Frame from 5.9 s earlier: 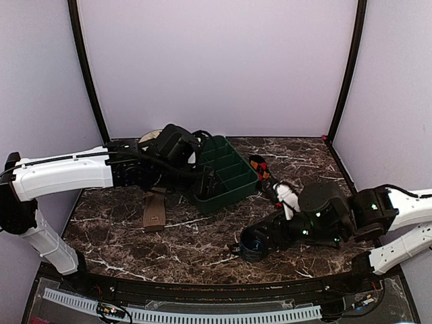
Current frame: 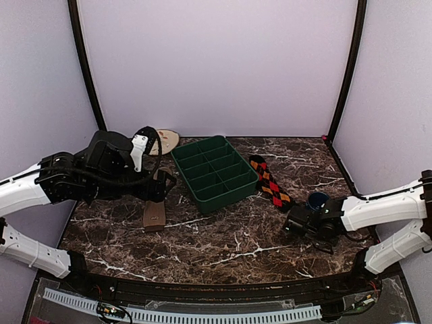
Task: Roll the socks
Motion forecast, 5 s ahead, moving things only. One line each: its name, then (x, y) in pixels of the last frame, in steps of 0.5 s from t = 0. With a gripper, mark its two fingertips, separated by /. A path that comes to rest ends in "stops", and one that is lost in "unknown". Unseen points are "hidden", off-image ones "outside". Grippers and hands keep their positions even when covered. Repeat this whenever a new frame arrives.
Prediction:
blue mug: (317, 204) hidden hidden hidden hidden hidden (306, 150) stops
red and black argyle sock: (271, 184) (271, 184) (271, 184) (271, 184) (271, 184) (271, 184) (271, 184) (271, 184) (271, 184) (272, 187) (271, 196)
robot's left gripper: (149, 172)/(176, 181) (145, 171)/(171, 178) (142, 168)/(168, 174) (142, 170)/(168, 174) (136, 172)/(164, 173) (139, 181)/(166, 180) (141, 187)/(167, 186) (143, 188)/(168, 187) (143, 187)/(168, 187) (148, 190)/(174, 192) (165, 180)/(191, 186)
robot's right gripper: (309, 223)/(326, 233) (304, 207)/(321, 216) (305, 195)/(321, 203) (303, 175)/(318, 182) (298, 156)/(312, 162) (297, 158)/(314, 163) (278, 188)/(296, 189) (277, 203)/(294, 201) (275, 204)/(288, 201) (278, 204)/(279, 204) (282, 216)/(283, 216)

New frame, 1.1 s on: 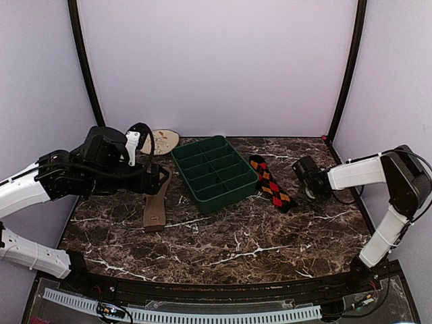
red and black argyle sock: (271, 184) (271, 184) (271, 184) (271, 184) (271, 184) (271, 184) (271, 184) (272, 188) (270, 200) (266, 213) (266, 217)
robot's left gripper: (142, 168)/(168, 174) (141, 170)/(168, 174) (135, 175)/(162, 174) (140, 183)/(167, 183) (142, 186)/(168, 186) (143, 188)/(168, 187) (143, 187)/(168, 186) (154, 188)/(180, 192) (170, 179)/(195, 185) (177, 181)/(198, 185) (183, 184)/(194, 185)
robot's right gripper: (306, 192)/(322, 200) (302, 169)/(316, 175) (297, 155)/(312, 161) (293, 160)/(310, 165) (278, 193)/(295, 193) (275, 205)/(292, 202) (276, 203)/(285, 202) (279, 207)/(280, 207) (281, 221)/(281, 221) (274, 240)/(274, 240) (277, 243)/(277, 243)

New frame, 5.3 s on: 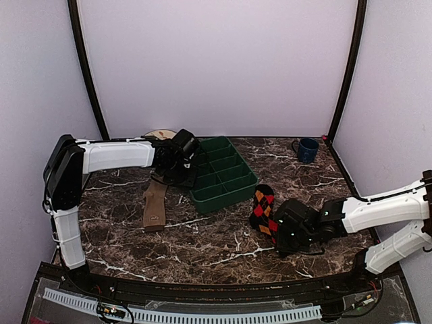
red and black argyle sock: (267, 218) (269, 220) (266, 223) (257, 223) (247, 221) (235, 222) stops
green divided tray: (216, 174) (221, 184) (225, 174) (227, 163) stops
robot's left gripper: (185, 184)/(192, 185) (185, 179)/(188, 180) (190, 160)/(192, 161) (200, 149)/(202, 150) (189, 137)/(202, 150) (174, 119)/(195, 131) (167, 153)/(192, 165) (167, 193)/(191, 207) (186, 223)/(209, 235) (203, 232)/(224, 244) (204, 241)/(226, 252)
robot's right gripper: (278, 244)/(278, 244) (281, 246)/(281, 246) (276, 256)/(277, 256) (252, 251)/(253, 251) (228, 245)/(228, 245) (203, 238)/(216, 238) (206, 218)/(224, 215) (243, 194)/(271, 191) (249, 190)/(250, 190) (228, 208)/(229, 208) (223, 213)/(223, 213)

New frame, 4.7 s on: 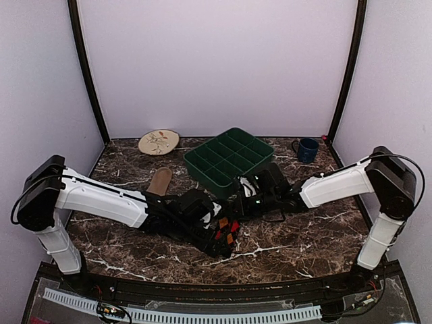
robot's left gripper: (207, 235)/(228, 248) (205, 241)/(226, 251) (214, 252)/(222, 254) (221, 255)/(222, 255) (214, 241)/(215, 241) (217, 243)/(217, 243) (215, 243)/(215, 243) (211, 243)/(212, 243) (208, 244)/(208, 244) (204, 247)/(205, 247) (215, 242)/(216, 242)
robot's right gripper: (225, 213)/(226, 213) (224, 215)/(224, 215) (230, 221)/(235, 220) (239, 229)/(248, 226) (239, 252)/(249, 244) (224, 260)/(235, 245) (225, 259)/(236, 244) (222, 257)/(232, 243) (220, 258)/(230, 244) (218, 261)/(230, 244) (214, 264)/(227, 247)

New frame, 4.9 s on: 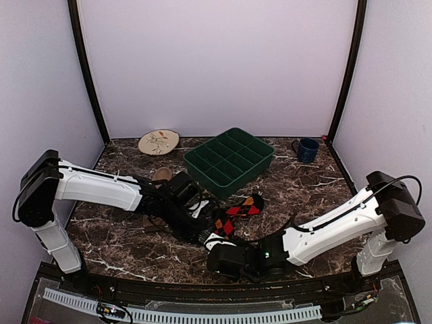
red and black argyle sock: (233, 217) (238, 217) (240, 218) (239, 220) (239, 220) (239, 220) (225, 226) (209, 232) (203, 232) (209, 234) (215, 243)
robot's left gripper: (211, 244)/(211, 244) (221, 239)/(222, 239) (220, 228)/(221, 228) (217, 234)/(218, 234) (217, 236)/(218, 236) (217, 236)/(217, 236) (193, 217)/(207, 215) (177, 219)/(191, 217) (179, 218)/(192, 217) (182, 212)/(193, 211) (202, 218)/(208, 217)
robot's right gripper: (216, 262)/(229, 245) (212, 263)/(226, 245) (226, 254)/(241, 238) (224, 248)/(240, 233) (222, 239)/(235, 227) (227, 235)/(228, 234) (221, 234)/(222, 233) (201, 231)/(202, 231) (205, 234)/(206, 233) (210, 234)/(211, 234) (219, 259)/(220, 259)

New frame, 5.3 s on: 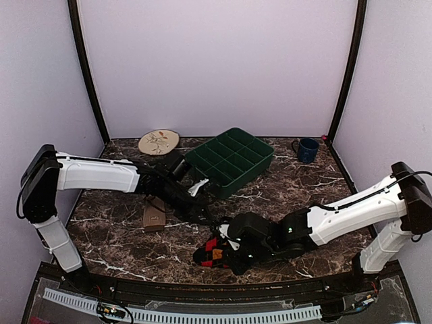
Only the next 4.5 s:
red and black argyle sock: (215, 249) (216, 251) (216, 251) (216, 247) (217, 241) (217, 239) (217, 236) stops
robot's left gripper: (212, 224)/(214, 224) (218, 252)/(219, 252) (219, 253)/(219, 253) (217, 253)/(217, 253) (218, 250)/(220, 251) (215, 236)/(221, 236) (208, 220)/(215, 219) (198, 205)/(205, 204) (209, 217)/(215, 219) (213, 226)/(218, 228)
robot's right gripper: (222, 260)/(223, 260) (226, 256)/(227, 255) (226, 257)/(226, 257) (220, 249)/(221, 248) (227, 237)/(227, 237) (226, 237)/(226, 237) (227, 231)/(228, 230) (228, 230)/(229, 230) (224, 224)/(225, 223) (224, 221)/(224, 220)

